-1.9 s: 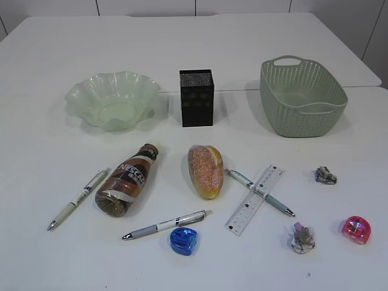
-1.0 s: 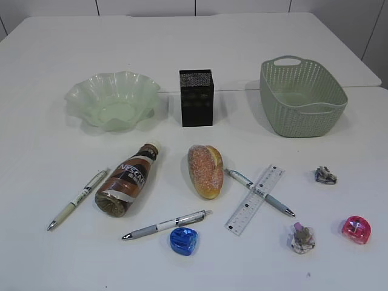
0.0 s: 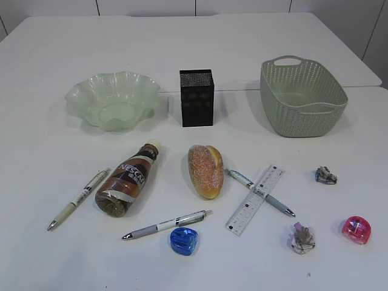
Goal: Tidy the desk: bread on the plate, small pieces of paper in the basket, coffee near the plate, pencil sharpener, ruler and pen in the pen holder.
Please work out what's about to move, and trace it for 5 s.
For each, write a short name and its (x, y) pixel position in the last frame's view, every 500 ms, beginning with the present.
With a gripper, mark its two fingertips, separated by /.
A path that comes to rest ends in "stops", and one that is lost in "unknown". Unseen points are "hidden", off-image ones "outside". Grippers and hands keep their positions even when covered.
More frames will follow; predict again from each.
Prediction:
robot's left gripper: outside outside outside outside/(8, 5) (124, 77)/(164, 80) (148, 134)/(186, 137) (178, 128)/(214, 127) (187, 154)/(221, 154) (194, 155)/(227, 154) (195, 158)/(226, 158) (193, 168)/(223, 169)

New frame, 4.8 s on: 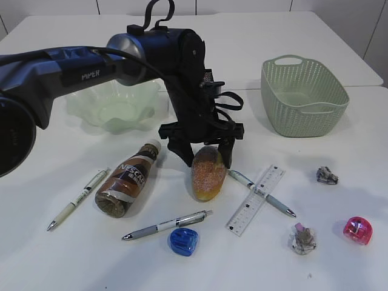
sugared bread roll: (209, 173) (208, 152) (208, 131) (158, 77) (111, 58) (104, 77) (108, 90) (111, 99) stops
robot's left gripper: (195, 162)/(226, 162) (197, 161)/(213, 162) (203, 126)/(215, 126) (152, 69)/(164, 70) (93, 49)/(105, 50) (99, 75)/(109, 75) (98, 87)/(117, 86) (90, 89)/(116, 87) (66, 65)/(96, 64) outside outside

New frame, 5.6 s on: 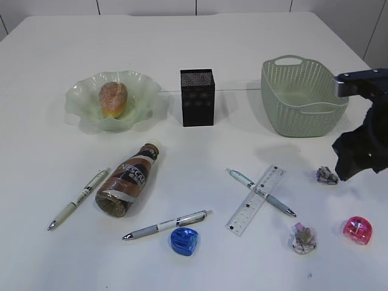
small grey crumpled paper: (327, 176) (327, 176) (327, 176) (327, 176) (327, 176) (327, 176) (326, 176) (327, 180) (331, 176) (333, 132) (326, 97)
robot's right gripper: (345, 178)/(375, 171) (320, 153)/(347, 148) (316, 164)/(341, 157) (316, 182)/(340, 174) (315, 183)/(338, 176) (319, 179)/(334, 174) (323, 180)/(330, 177) (326, 181)/(327, 180) (327, 186)/(328, 186) (332, 139)/(333, 139) (322, 64)/(323, 64)

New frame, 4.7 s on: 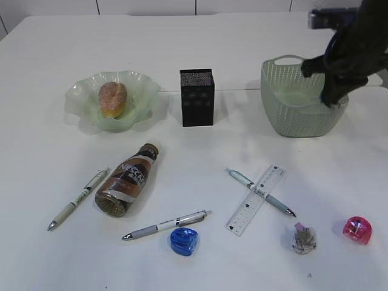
small grey crumpled paper: (332, 102) (322, 93) (312, 84) hidden hidden hidden hidden hidden hidden hidden hidden
robot's right gripper: (327, 96)/(328, 96) (312, 62)/(313, 62) (307, 78)/(308, 78) (295, 81)/(320, 78) (308, 65)/(337, 63) (332, 24)/(367, 25) (320, 131)/(358, 128) (317, 185)/(352, 181) (297, 210)/(331, 209) (288, 222)/(324, 220) (288, 236)/(322, 232)

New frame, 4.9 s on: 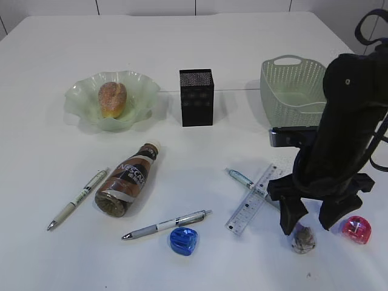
crumpled paper with pink corner: (304, 239) (304, 239) (304, 239) (304, 240) (305, 241) (307, 245) (307, 201) (303, 99) (305, 56) (309, 54) (305, 67)
robot's right gripper: (286, 229)/(321, 225) (288, 247)/(323, 242) (285, 243)/(319, 238) (286, 246)/(319, 241) (293, 246)/(314, 243) (308, 254)/(312, 253) (307, 213)/(311, 212) (302, 88)/(306, 87) (308, 54)/(311, 54) (315, 52)/(318, 52) (309, 77)/(312, 76)

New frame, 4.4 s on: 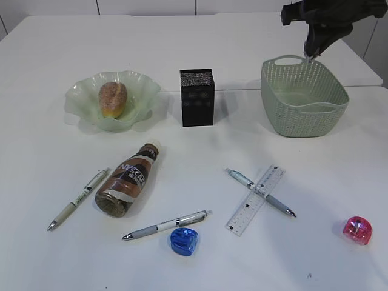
crumpled paper with pink corner: (310, 52) (305, 65) (301, 78) (301, 92) (303, 105) (305, 114) stops
robot's left gripper: outside outside outside outside outside outside (27, 77)/(61, 80) (86, 98)/(115, 103) (106, 137)/(132, 143) (120, 139)/(148, 147) (126, 149)/(153, 156)
robot's right gripper: (314, 51)/(317, 51) (310, 73)/(313, 73) (308, 83)/(313, 83) (296, 89)/(323, 88) (310, 44)/(340, 44) (339, 6)/(375, 10) (372, 59)/outside (378, 95)/outside (380, 92)/outside stops

